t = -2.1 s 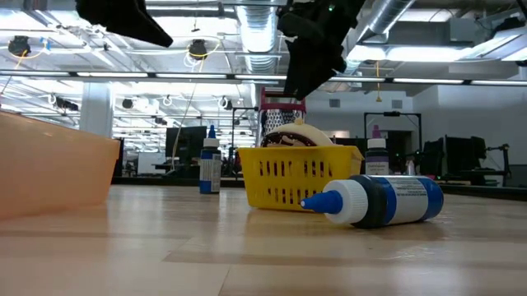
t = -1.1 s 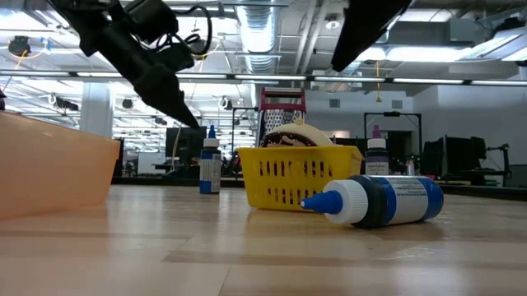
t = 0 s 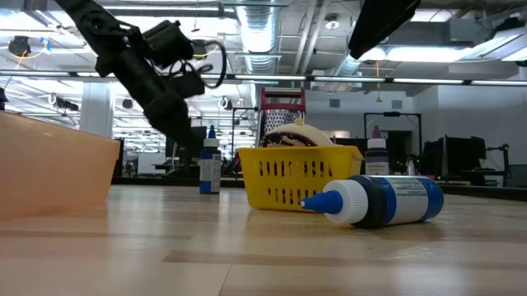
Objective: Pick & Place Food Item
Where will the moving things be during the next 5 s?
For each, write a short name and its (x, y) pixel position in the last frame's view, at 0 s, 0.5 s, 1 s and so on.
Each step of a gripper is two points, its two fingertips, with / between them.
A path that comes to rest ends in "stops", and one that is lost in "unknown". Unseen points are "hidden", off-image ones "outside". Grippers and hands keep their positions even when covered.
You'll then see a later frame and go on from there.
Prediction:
blue food coloring bottle: (211, 164) (211, 164) (212, 163) (215, 150) (208, 100) (202, 51) (212, 43) (226, 44) (228, 42) stops
robot's left gripper: (202, 152)/(201, 151) (212, 166)/(212, 167) (215, 166)/(215, 167) (220, 161)/(219, 160) (218, 73)/(213, 67) (211, 51)/(204, 43) (222, 66)/(216, 59) (235, 54)/(228, 45) (237, 48)/(230, 38) stops
robot's right gripper: (352, 52)/(353, 59) (350, 51)/(351, 58) (352, 49)/(352, 57) (326, 29)/(334, 37) outside outside/(248, 16) outside outside outside outside/(212, 10) outside/(212, 10)

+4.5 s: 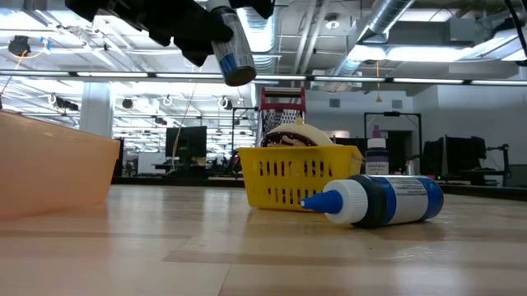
blue food coloring bottle: (230, 39) (229, 38) (228, 37) (227, 39) (284, 39) (402, 16) hidden hidden hidden hidden hidden
robot's left gripper: (238, 45)/(231, 35) (238, 44)/(231, 34) (238, 44)/(231, 34) (232, 49)/(221, 38) (195, 53)/(184, 43) (174, 48)/(171, 42) (170, 33)/(165, 20) (175, 25)/(169, 11) (176, 28)/(170, 13) (181, 42)/(176, 29) (181, 43)/(177, 29)
robot's right gripper: outside/(212, 10) outside/(212, 10) outside outside (257, 16)/(257, 18) outside outside outside outside outside outside

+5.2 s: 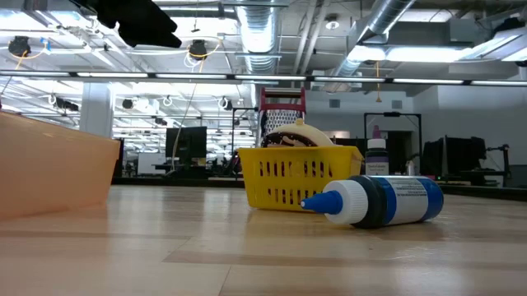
robot's left gripper: (181, 43)/(177, 29) (181, 42)/(176, 27) (181, 42)/(176, 27) (178, 31)/(162, 9) (179, 22)/outside (181, 18)/outside (182, 15)/outside (182, 10)/outside (182, 11)/outside (182, 11)/outside (184, 6)/outside

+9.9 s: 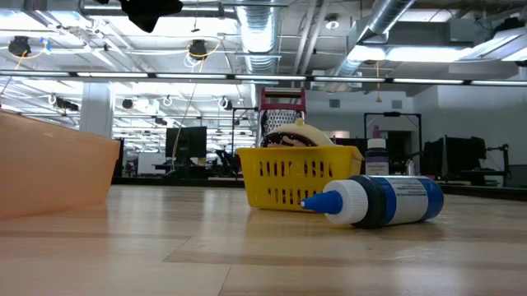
blue food coloring bottle: (379, 201) (379, 201) (379, 201) (379, 201) (379, 201) (379, 201) (375, 202) (428, 202) (447, 194) (410, 168) hidden
robot's right gripper: outside outside outside outside/(479, 15) (418, 106)/(377, 107) (364, 183)/(333, 175) (355, 214)/(325, 202) (359, 244)/(331, 230) (344, 236)/(340, 235) (329, 140)/(329, 140) outside

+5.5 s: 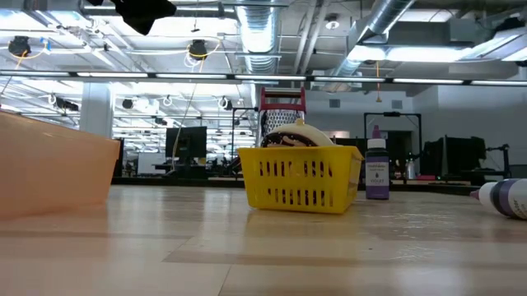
purple food coloring bottle: (512, 198) (512, 198) (512, 198) (512, 198) (512, 198) (512, 198) (514, 198) (503, 157) (465, 52) hidden hidden
robot's left gripper: (175, 9)/outside (176, 10)/outside (176, 10)/outside (173, 7)/outside outside outside stops
robot's right gripper: outside outside outside (407, 120)/(419, 109) (467, 166)/(480, 146) (465, 173)/(489, 176) (462, 211)/(487, 213) (453, 207)/(456, 207) (373, 65)/(375, 68) outside outside

